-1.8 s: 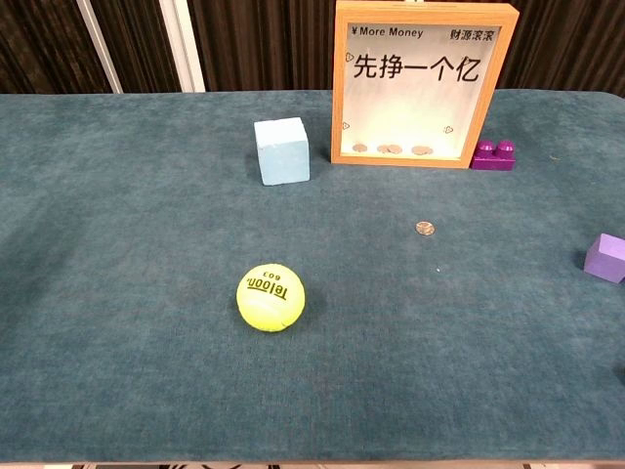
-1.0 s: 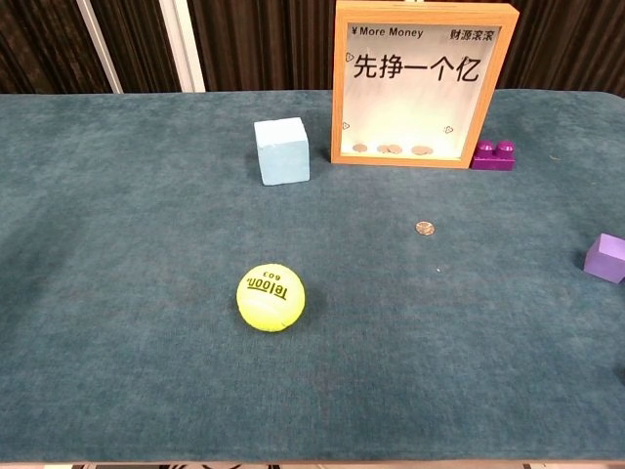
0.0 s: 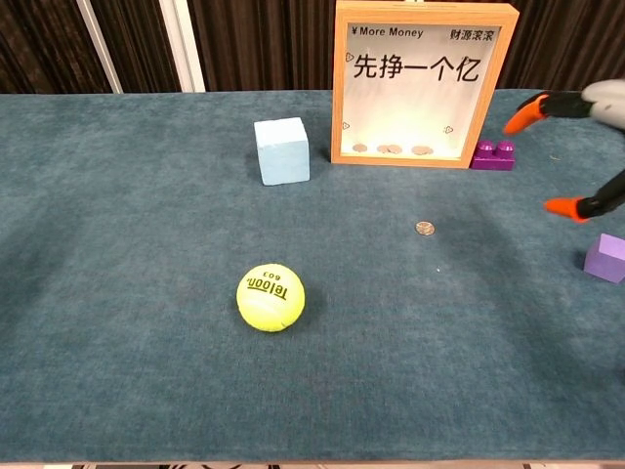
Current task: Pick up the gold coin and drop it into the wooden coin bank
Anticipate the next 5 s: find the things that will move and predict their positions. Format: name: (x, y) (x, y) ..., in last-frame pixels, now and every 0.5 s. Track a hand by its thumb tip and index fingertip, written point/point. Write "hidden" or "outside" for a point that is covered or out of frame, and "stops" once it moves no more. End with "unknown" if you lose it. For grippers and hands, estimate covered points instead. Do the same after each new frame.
robot hand with orange fingertips: (546, 205)/(506, 132) (491, 239)/(461, 177) (469, 234)/(446, 192) (449, 231)/(432, 204) (439, 234)/(425, 212) (437, 238)/(425, 220) (434, 238)/(420, 219) (435, 239)/(423, 222) (433, 238)/(423, 224) stops

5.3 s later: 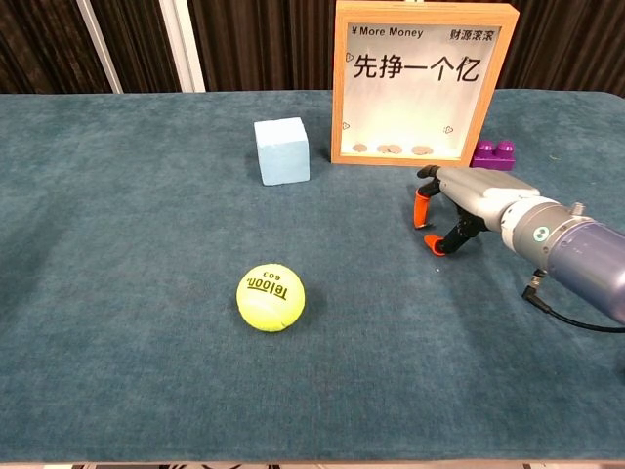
gold coin: (424, 226) (426, 227) (430, 219) (477, 112) hidden hidden hidden hidden hidden hidden hidden
robot hand with orange fingertips: (426, 237)/(418, 226) (423, 233)/(422, 227) (425, 224)/(426, 217) (471, 116)/(471, 108) outside outside outside outside outside (430, 1)/(429, 0) (429, 2)/(428, 0)

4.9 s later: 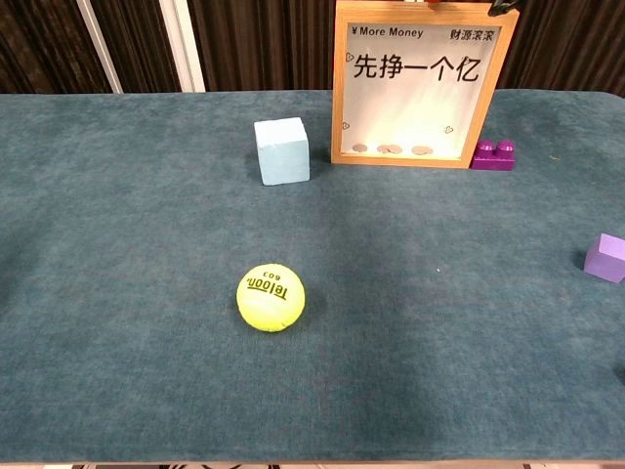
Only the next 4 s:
gold coin: hidden hidden (429, 5) (430, 4) (430, 6) (430, 5) (427, 24) (416, 114) (411, 149)

